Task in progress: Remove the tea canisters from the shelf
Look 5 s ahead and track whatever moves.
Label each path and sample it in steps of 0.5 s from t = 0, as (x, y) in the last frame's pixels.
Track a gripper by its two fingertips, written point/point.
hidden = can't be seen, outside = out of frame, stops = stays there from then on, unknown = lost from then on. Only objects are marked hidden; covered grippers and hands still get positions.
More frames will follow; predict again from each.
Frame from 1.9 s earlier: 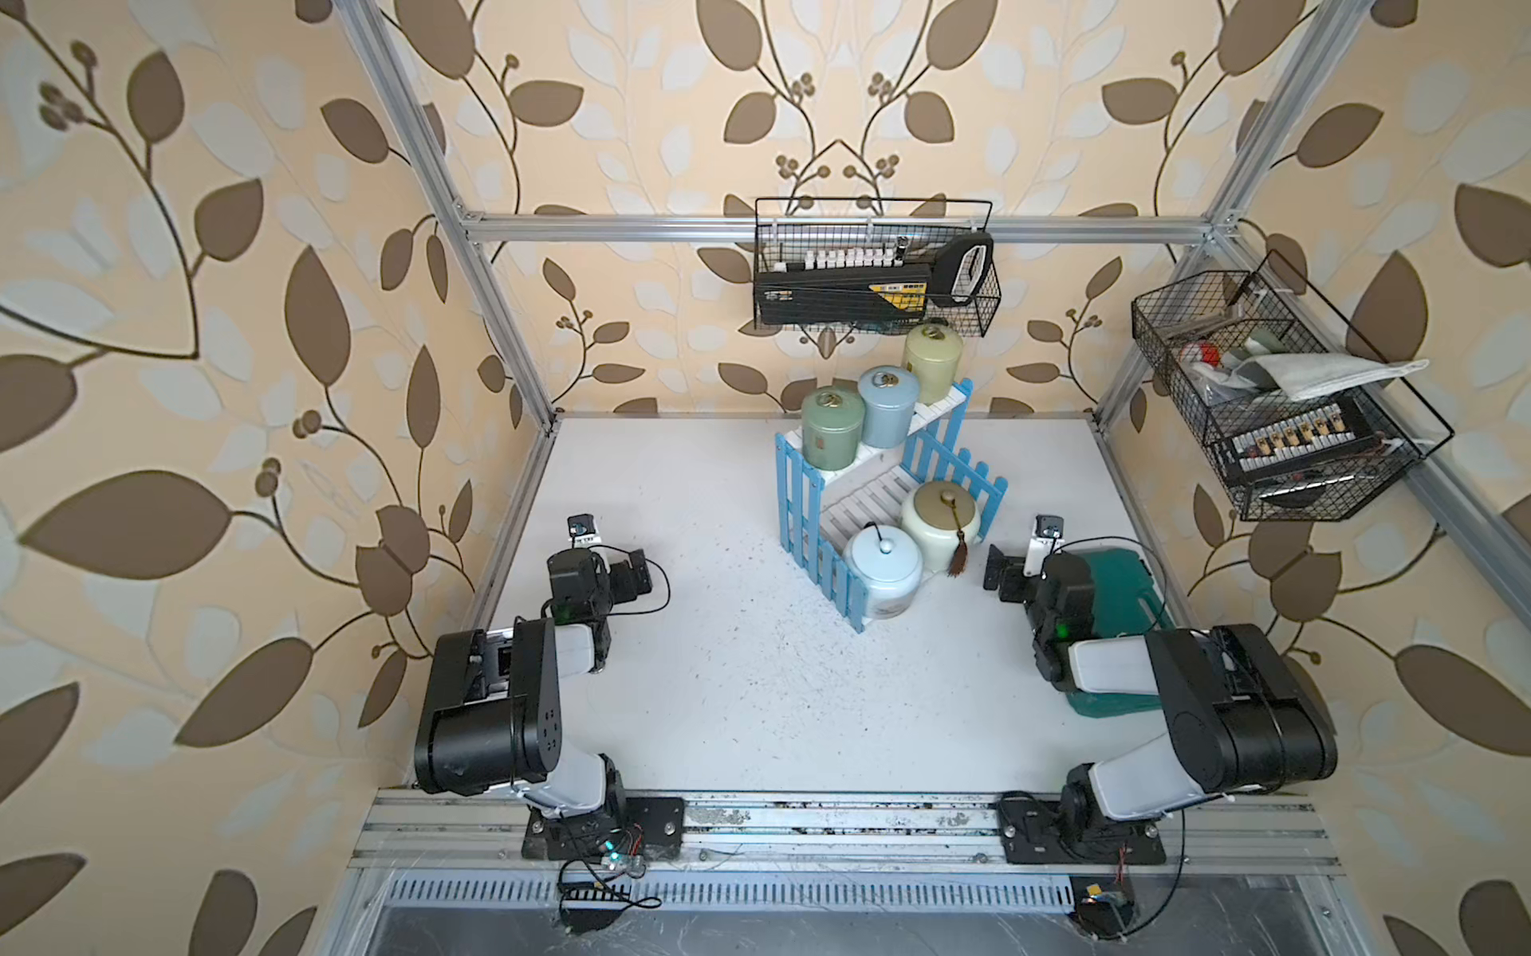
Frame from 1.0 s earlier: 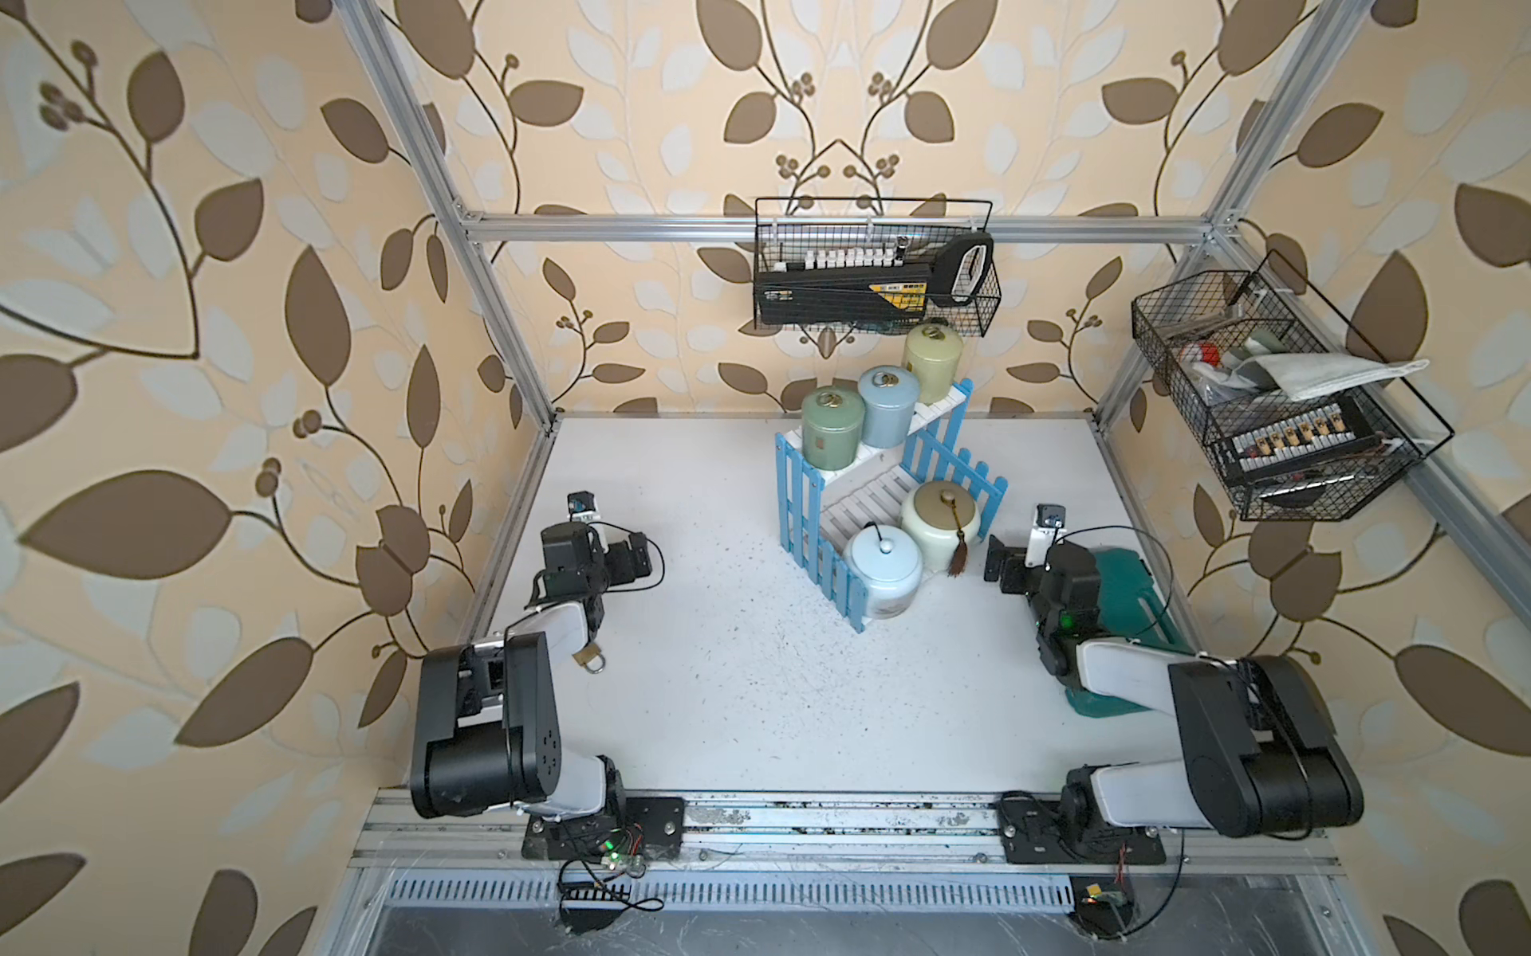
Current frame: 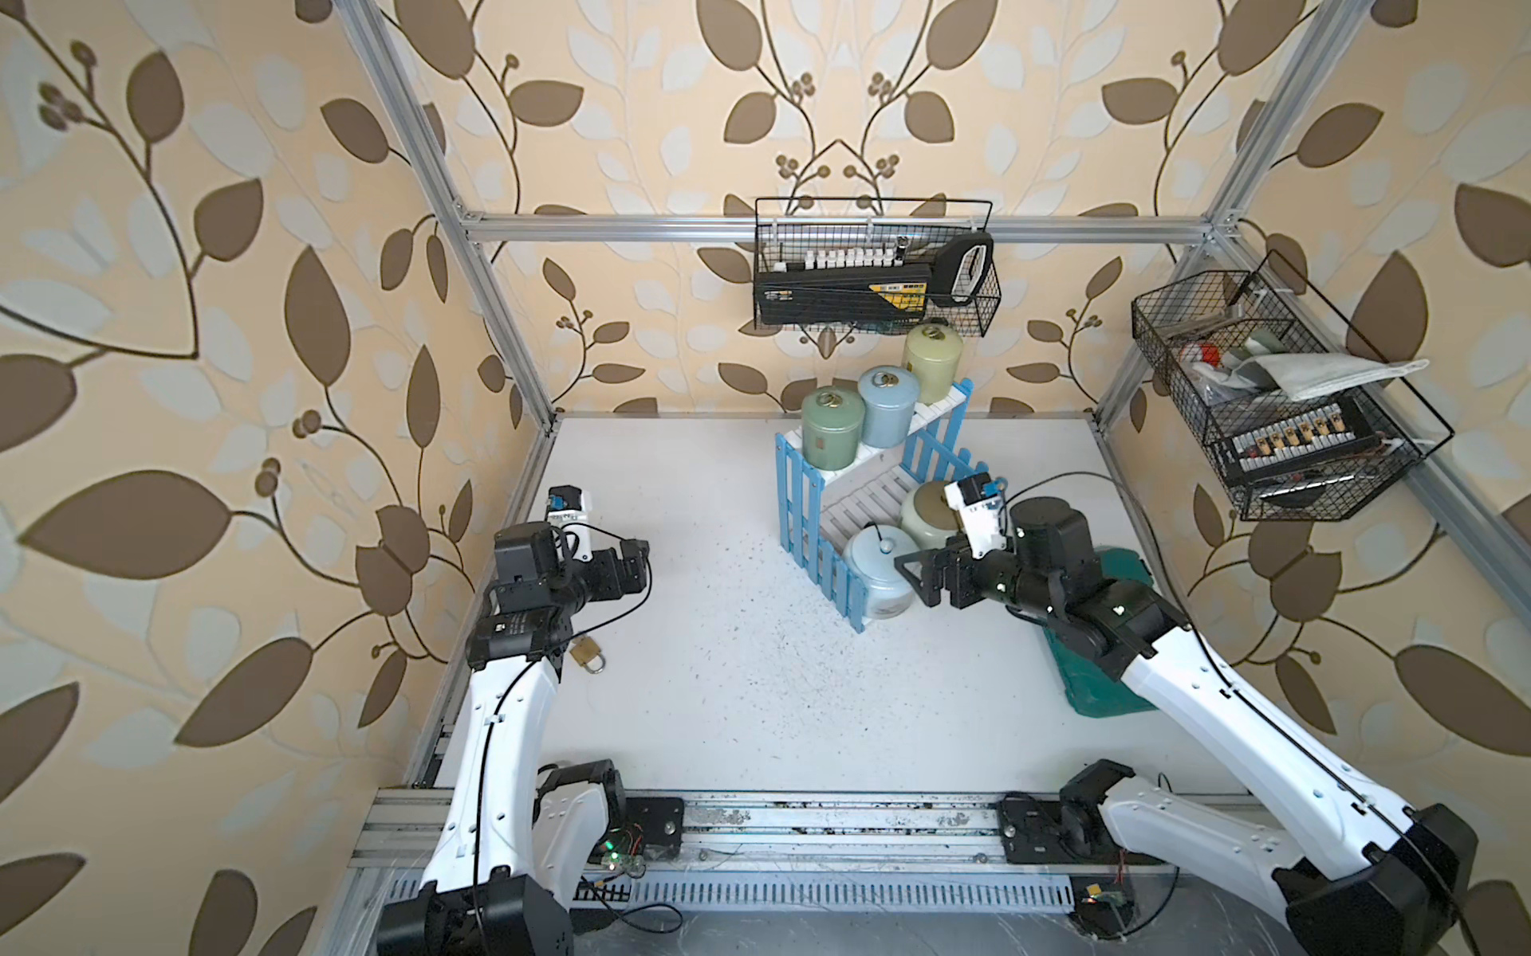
green tea canister: (832, 428) (832, 428) (827, 425) (813, 419) (800, 413) (792, 409) stops
blue tea canister: (885, 406) (885, 406) (881, 405) (870, 403) (858, 401) stops
wide pale blue jar: (880, 571) (880, 571) (874, 570) (858, 567) (842, 564) (832, 562) (832, 562) (832, 562) (832, 562) (830, 561) (818, 558)
cream jar with tassel: (940, 526) (940, 526) (936, 527) (926, 530) (915, 533) (909, 535) stops
robot's left gripper: (585, 553)/(646, 546) (590, 552)/(650, 547) (591, 552)/(651, 547) (593, 554)/(652, 549) (596, 554)/(654, 549) (611, 546)/(668, 551) (656, 527)/(709, 548) (709, 528)/(758, 557) (721, 539)/(769, 564) (693, 525)/(745, 547) (631, 515)/(689, 524)
robot's right gripper: (898, 562)/(946, 545) (839, 626)/(876, 601) (842, 615)/(872, 598) (842, 594)/(858, 587) (806, 582)/(815, 579) (772, 566)/(793, 557) (857, 534)/(899, 522) (954, 501)/(999, 502) (943, 499)/(974, 502) (951, 501)/(959, 501) (953, 516)/(959, 516)

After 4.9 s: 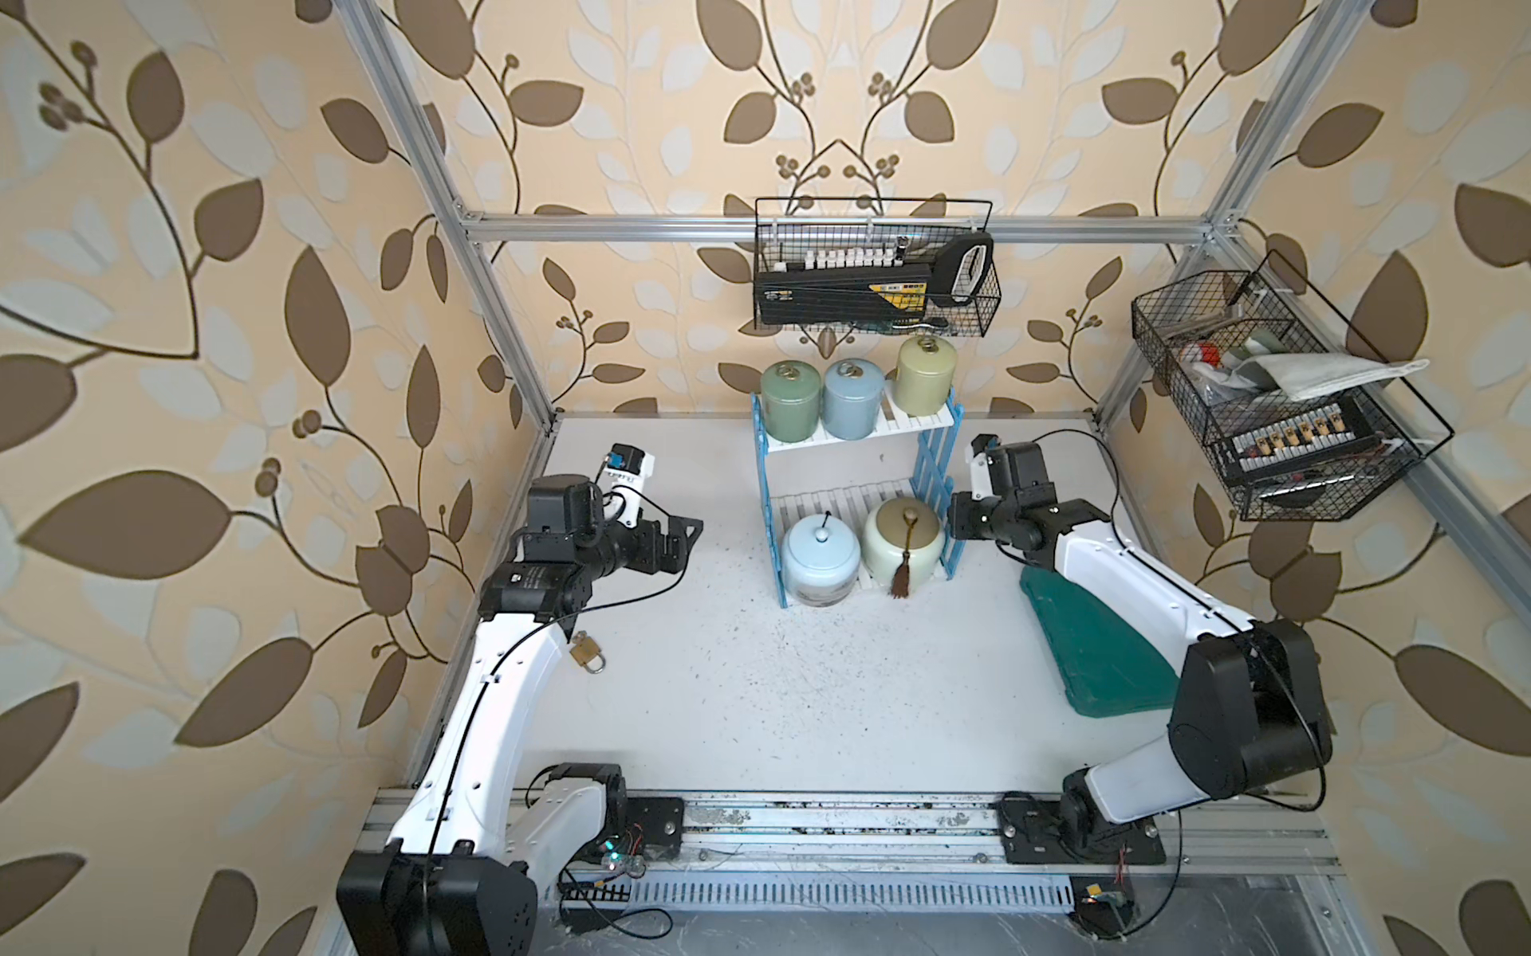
green tea canister: (789, 402) (789, 392) (789, 375) stops
yellow tea canister: (923, 375) (931, 382) (926, 373) (923, 368) (923, 368) (923, 368) (923, 368) (923, 368) (922, 368) (915, 381) (932, 414)
wide pale blue jar: (820, 559) (809, 552) (804, 535) stops
robot's left gripper: (642, 513)/(699, 525) (606, 530)/(665, 531) (609, 534)/(667, 535) (611, 536)/(669, 537) (625, 531)/(682, 544) (622, 537)/(680, 552) (613, 542)/(672, 554) stops
robot's right gripper: (953, 511)/(960, 511) (949, 523)/(955, 524) (940, 514)/(946, 515) (931, 505)/(949, 508) (940, 452)/(988, 453) (933, 388)/(998, 382) (902, 350)/(964, 340) (892, 354)/(951, 344) (900, 356)/(946, 348) (894, 361)/(940, 351) (909, 392)/(959, 379)

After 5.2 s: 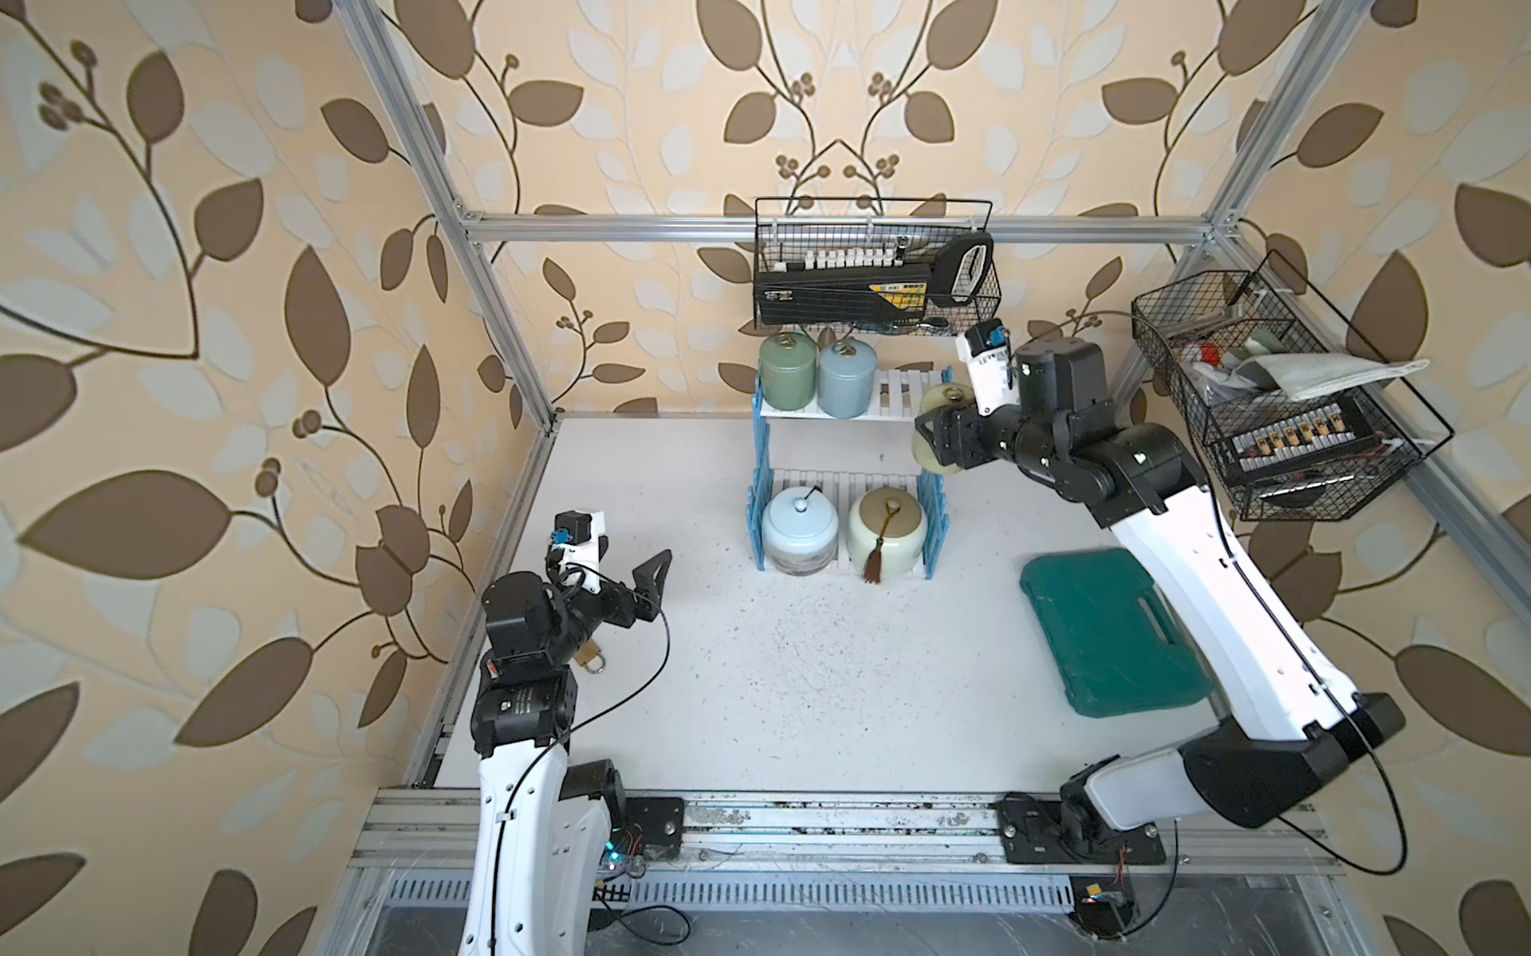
yellow tea canister: (945, 430) (959, 531) (966, 609) (962, 625) stops
robot's right gripper: (923, 420)/(974, 405) (938, 522)/(985, 505) (945, 603)/(989, 590) (942, 623)/(986, 614) (938, 621)/(983, 617) (933, 622)/(991, 618) (942, 586)/(1005, 584) (955, 557)/(1022, 556) (903, 487)/(967, 472) (850, 406)/(910, 384) (818, 379)/(875, 358)

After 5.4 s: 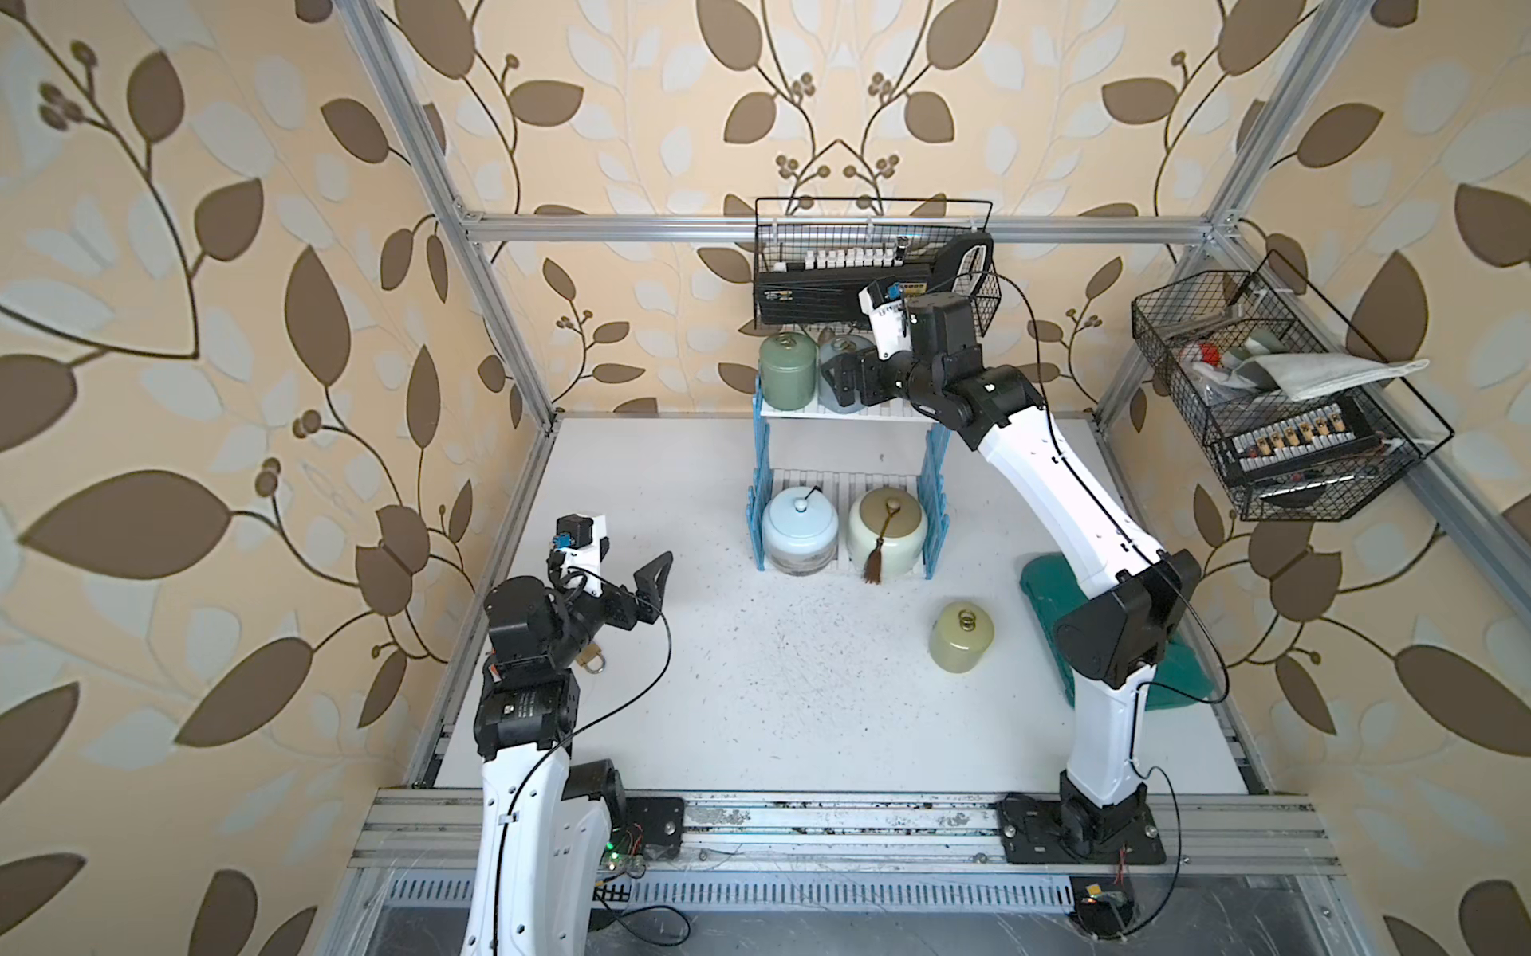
blue tea canister: (844, 373) (844, 373) (849, 375) (868, 408) (868, 466) (873, 540) (880, 592) (879, 616) stops
robot's right gripper: (826, 367)/(881, 351) (822, 363)/(870, 349) (830, 365)/(874, 352) (849, 389)/(894, 373) (843, 458)/(888, 431) (851, 548)/(892, 514) (860, 608)/(899, 577) (860, 620)/(898, 592) stops

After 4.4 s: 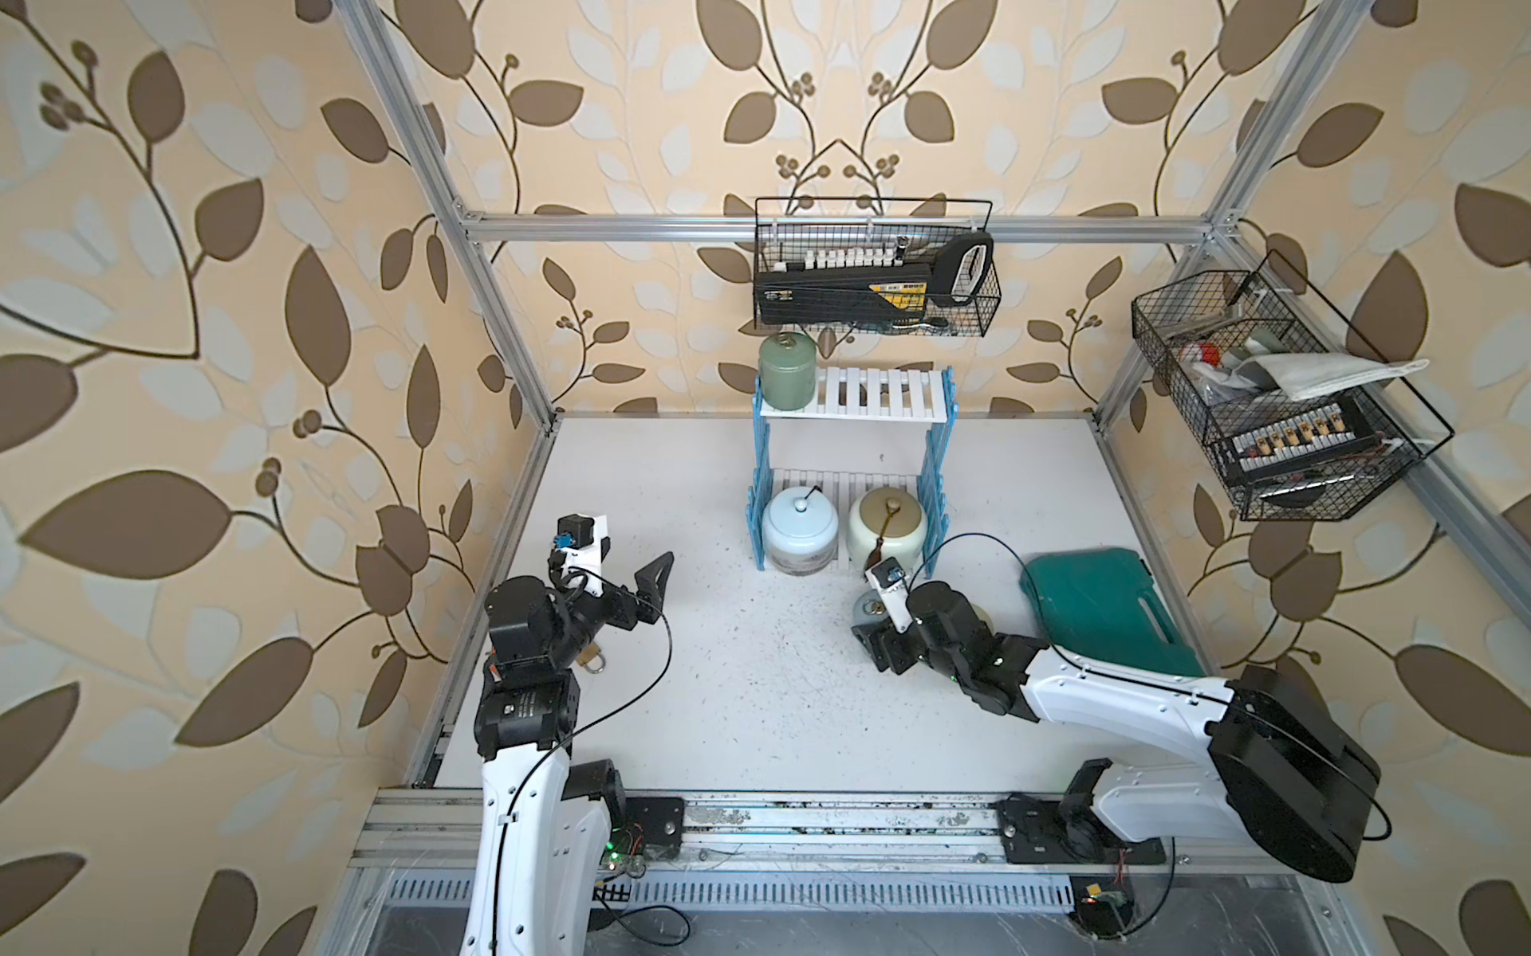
robot's left gripper: (609, 541)/(669, 555) (609, 541)/(669, 555) (608, 541)/(668, 555) (603, 528)/(665, 543) (600, 506)/(662, 520) (609, 427)/(672, 441) (680, 368)/(736, 386) (735, 351)/(785, 370) (757, 335)/(807, 356) (769, 335)/(817, 354) (780, 330)/(819, 348)
robot's right gripper: (858, 628)/(895, 601) (854, 625)/(899, 595) (858, 618)/(909, 586) (877, 600)/(931, 566) (919, 592)/(980, 560) (957, 584)/(1025, 557) (966, 584)/(1036, 560) stops

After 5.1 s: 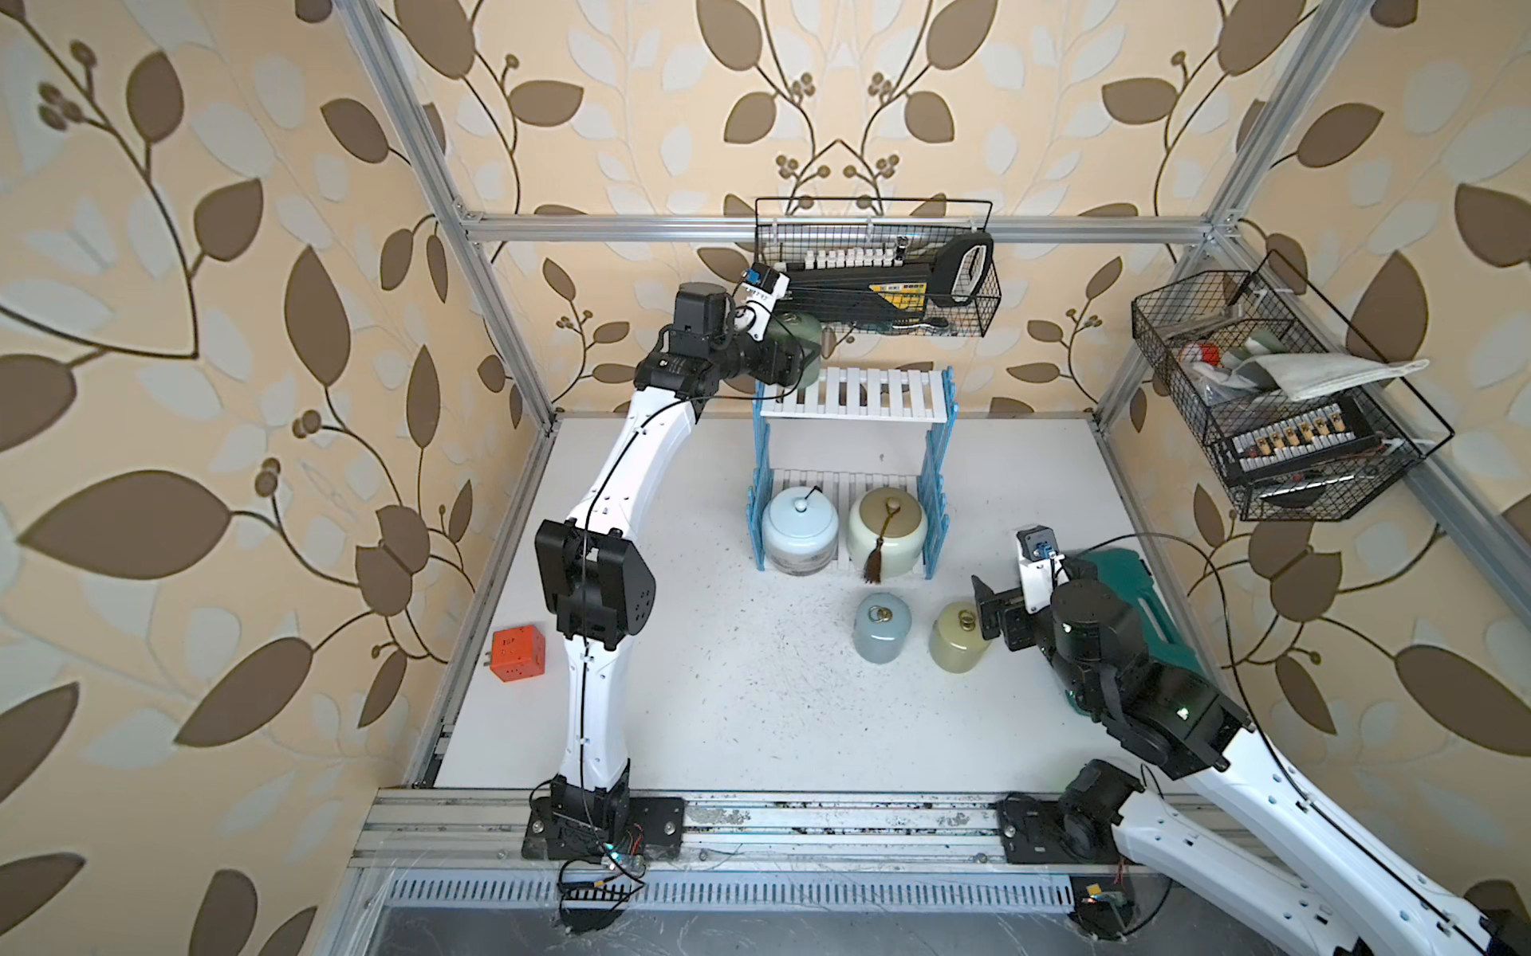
green tea canister: (797, 354) (797, 364) (797, 378) (798, 376) (796, 375) (779, 396) (773, 499) (785, 561) (795, 594) (815, 618) (814, 621)
robot's left gripper: (780, 330)/(819, 348) (783, 344)/(820, 365) (782, 353)/(823, 380) (789, 346)/(823, 369) (787, 348)/(822, 371) (769, 355)/(806, 389) (766, 462)/(797, 502) (782, 529)/(806, 569) (795, 559)/(817, 599) (818, 585)/(838, 626) (814, 588)/(835, 629)

